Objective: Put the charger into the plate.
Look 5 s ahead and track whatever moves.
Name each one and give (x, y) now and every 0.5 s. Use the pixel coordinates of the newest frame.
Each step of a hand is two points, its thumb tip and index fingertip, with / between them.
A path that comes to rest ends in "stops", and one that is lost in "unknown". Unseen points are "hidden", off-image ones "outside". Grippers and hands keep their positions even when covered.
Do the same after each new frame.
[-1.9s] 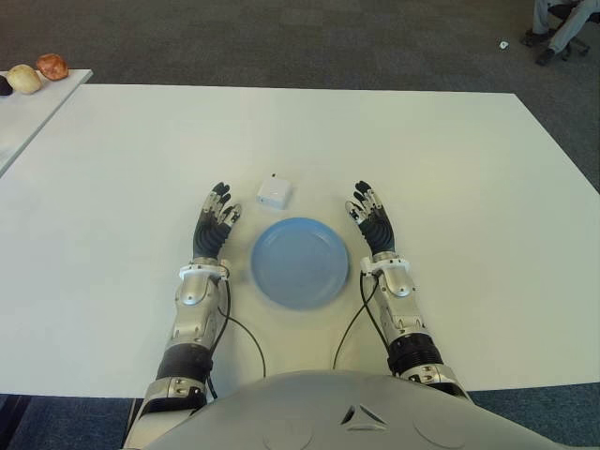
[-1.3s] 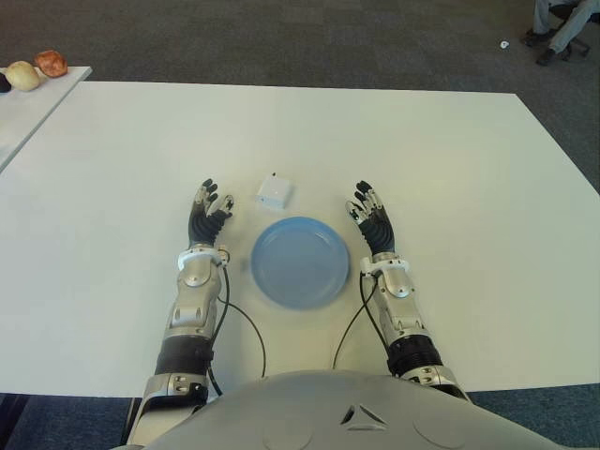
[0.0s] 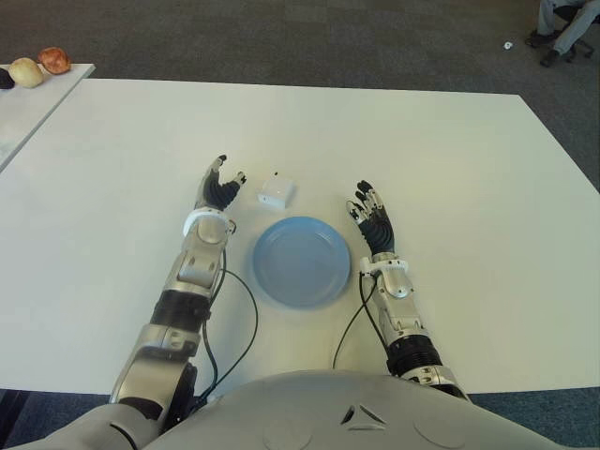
blue plastic plate: (300, 262) (300, 262) (300, 262) (300, 262) (300, 262) (300, 262) (300, 262) (300, 262) (297, 257) (292, 252) (289, 250)
left robot hand: (242, 173)/(224, 157) (259, 177)/(244, 156) (277, 180)/(263, 155) (294, 183)/(283, 154) (297, 189)/(285, 160) (299, 194)/(287, 166) (299, 199)/(286, 172) (296, 202)/(284, 175) stops

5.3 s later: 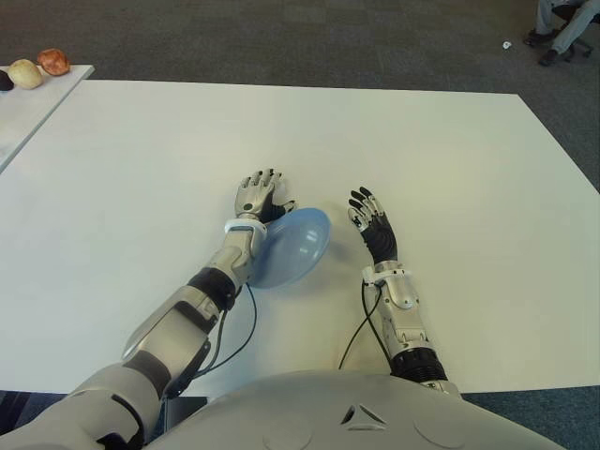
white charger: (269, 192) (266, 193) (264, 195) (261, 198) (259, 204) (259, 208) (260, 210) (262, 210) (263, 208) stops
blue plastic plate: (288, 248) (284, 254) (281, 257) (281, 251) (275, 254) (267, 264) (265, 277) (266, 285) stops
left robot hand: (293, 202)/(279, 174) (292, 202)/(277, 177) (291, 203)/(275, 181) (290, 206)/(270, 184) (291, 206)/(268, 186) (294, 205)/(269, 187) (293, 204)/(271, 185) (291, 201)/(273, 179) (291, 197)/(275, 173) (294, 195)/(277, 170) (296, 194)/(279, 169)

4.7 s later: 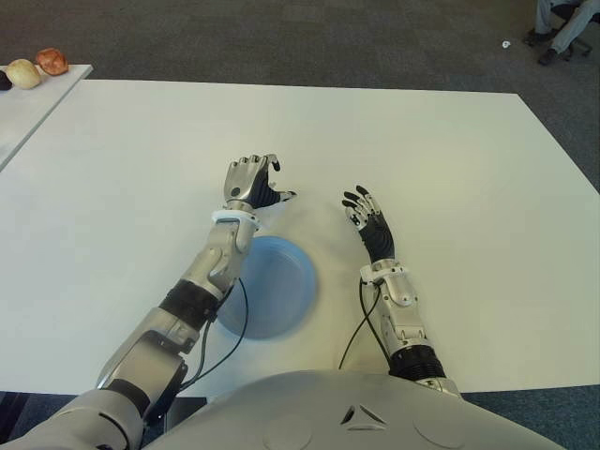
white charger: (264, 206) (266, 206) (270, 211) (268, 227) (265, 240) (263, 253) (262, 253) (262, 261) stops
left robot hand: (295, 194)/(277, 170) (297, 194)/(279, 169) (303, 196)/(283, 167) (301, 209)/(281, 179) (299, 219)/(280, 187) (301, 231)/(282, 188) (304, 237)/(283, 184) (304, 237)/(284, 184) (302, 234)/(281, 180) (274, 182)/(243, 116) (221, 163)/(185, 120)

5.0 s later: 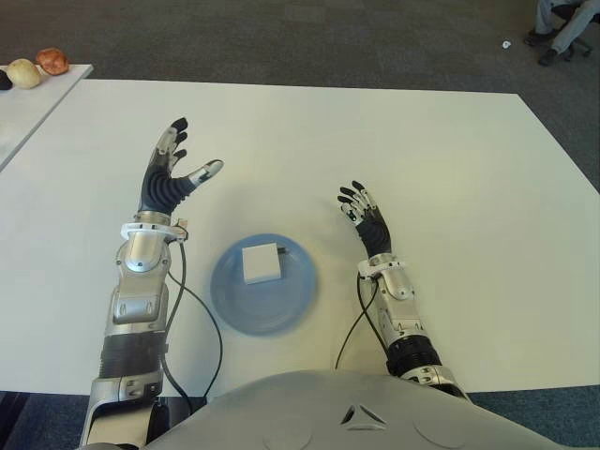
left robot hand: (221, 163)/(185, 120) (205, 160)/(178, 132) (211, 175)/(190, 151) (218, 191)/(198, 170) (225, 204)/(205, 183) (224, 214)/(205, 191) (222, 206)/(202, 185) (219, 203)/(199, 183) (217, 200)/(196, 181) stops

